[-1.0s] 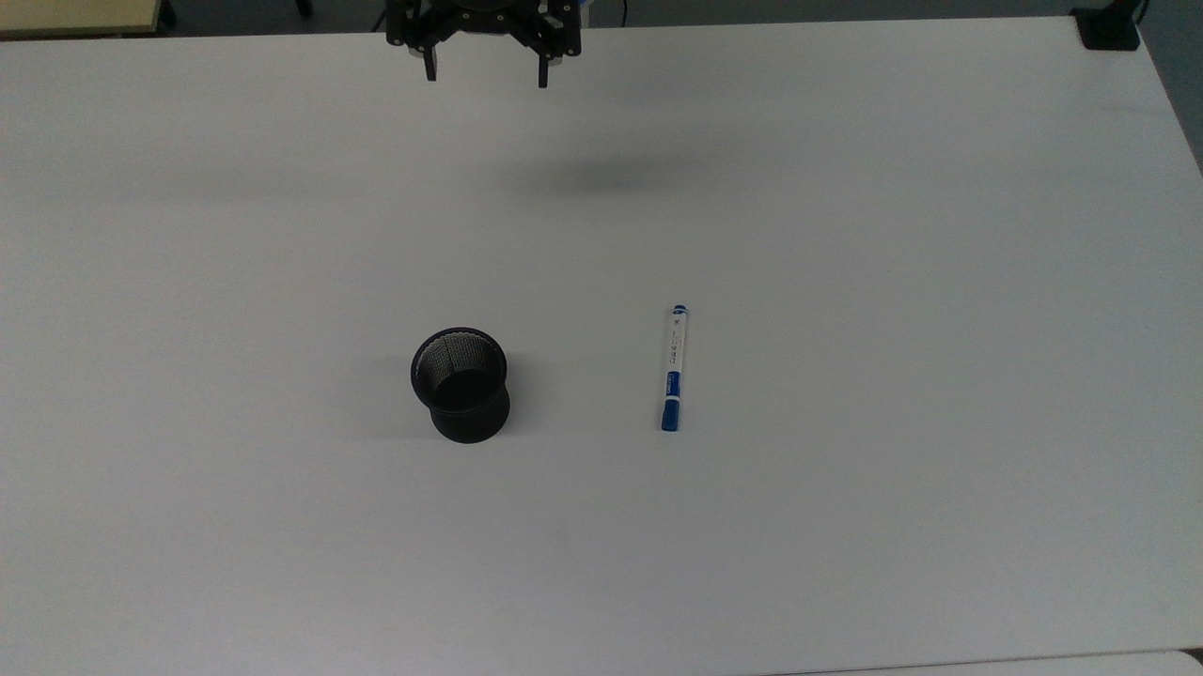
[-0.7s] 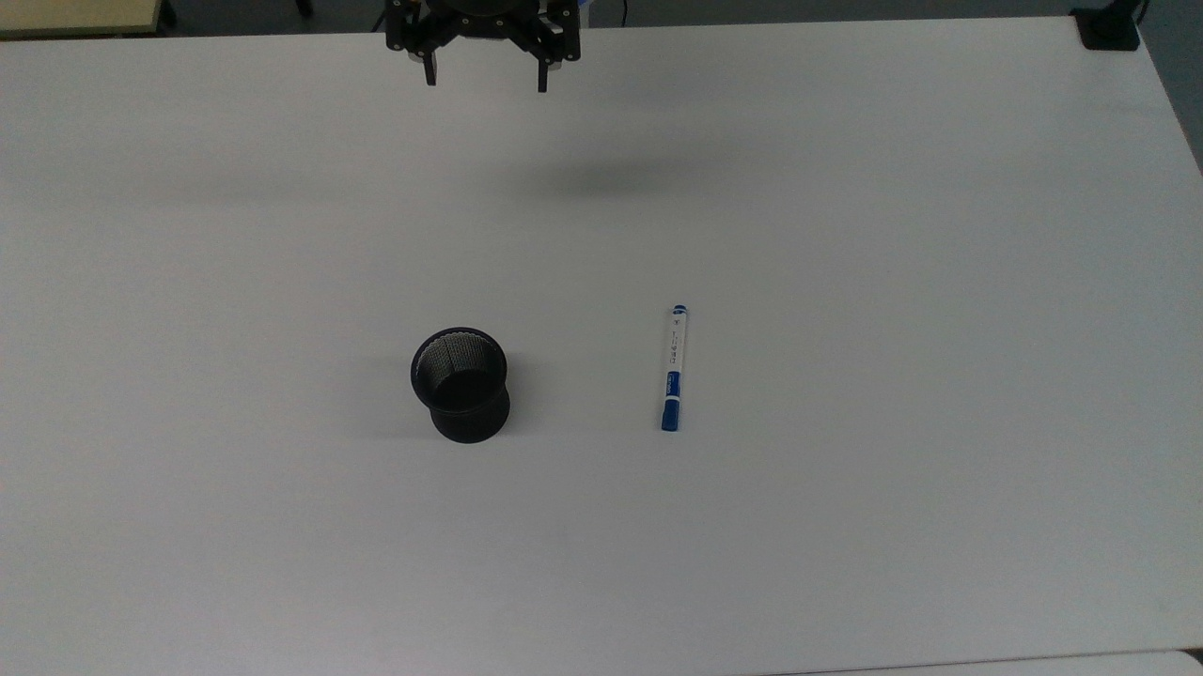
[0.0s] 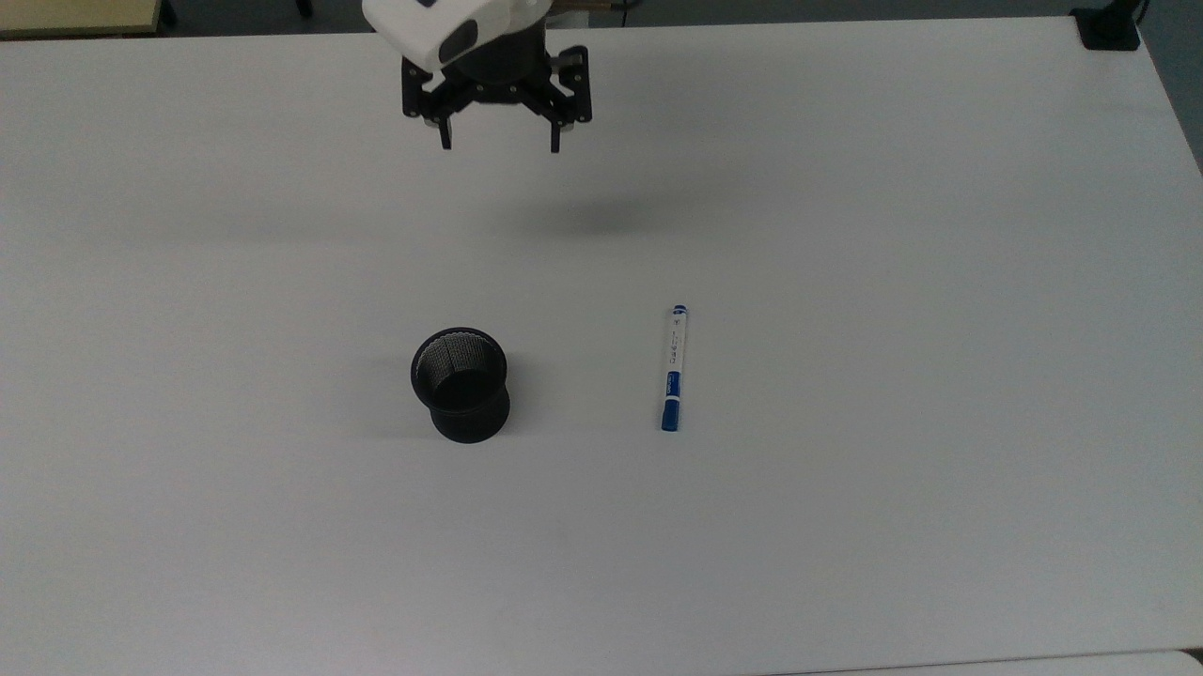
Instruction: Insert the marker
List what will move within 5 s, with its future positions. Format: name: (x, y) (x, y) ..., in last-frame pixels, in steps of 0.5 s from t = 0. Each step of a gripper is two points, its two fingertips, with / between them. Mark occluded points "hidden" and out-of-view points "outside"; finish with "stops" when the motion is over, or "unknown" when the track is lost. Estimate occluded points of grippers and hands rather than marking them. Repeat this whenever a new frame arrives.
blue and white marker: (675, 368) (675, 368) (675, 368) (675, 368) (671, 370) (639, 375) (538, 365) (450, 365) (425, 385) (450, 393) (460, 393)
gripper: (453, 143)/(551, 146) (506, 223)/(600, 225) (578, 310)/(668, 320) (630, 382)/(692, 392) (656, 403)/(675, 406) (636, 419)/(651, 423) (521, 389)/(538, 394) (401, 393)/(418, 400) (404, 415)/(419, 422) (403, 419)/(434, 432) (401, 395)/(491, 432)

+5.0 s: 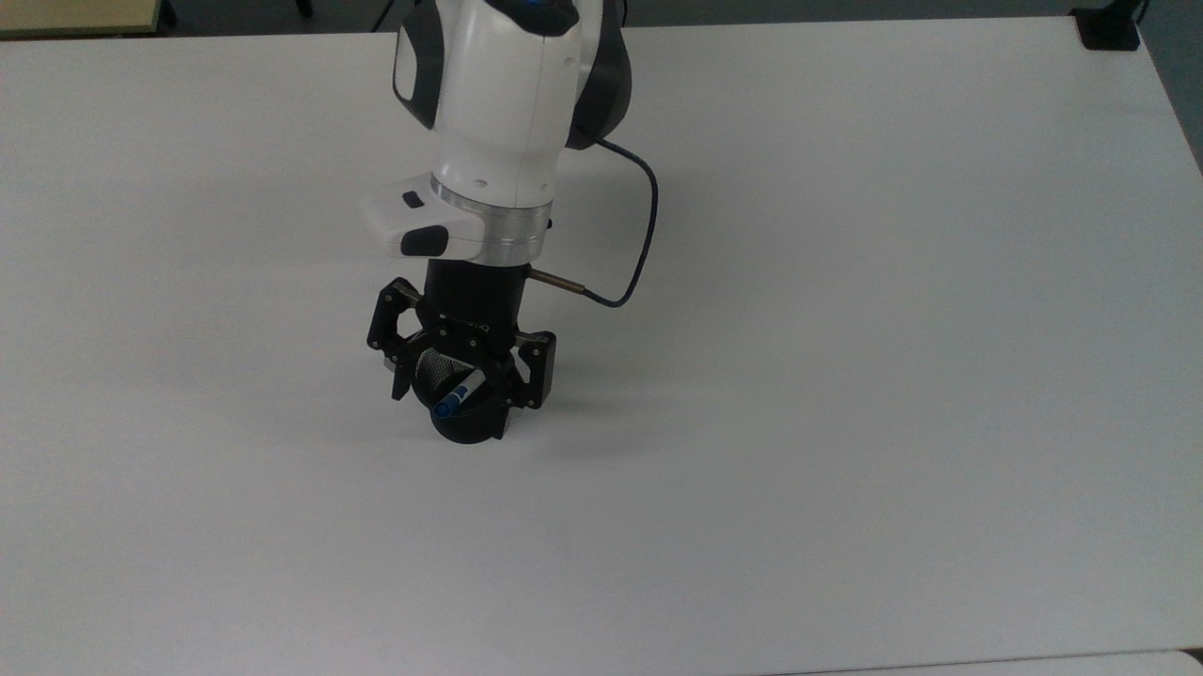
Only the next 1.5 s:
gripper: (404, 394)/(496, 430) (472, 274)/(570, 305) (445, 126)/(549, 135) (434, 83)/(538, 89)

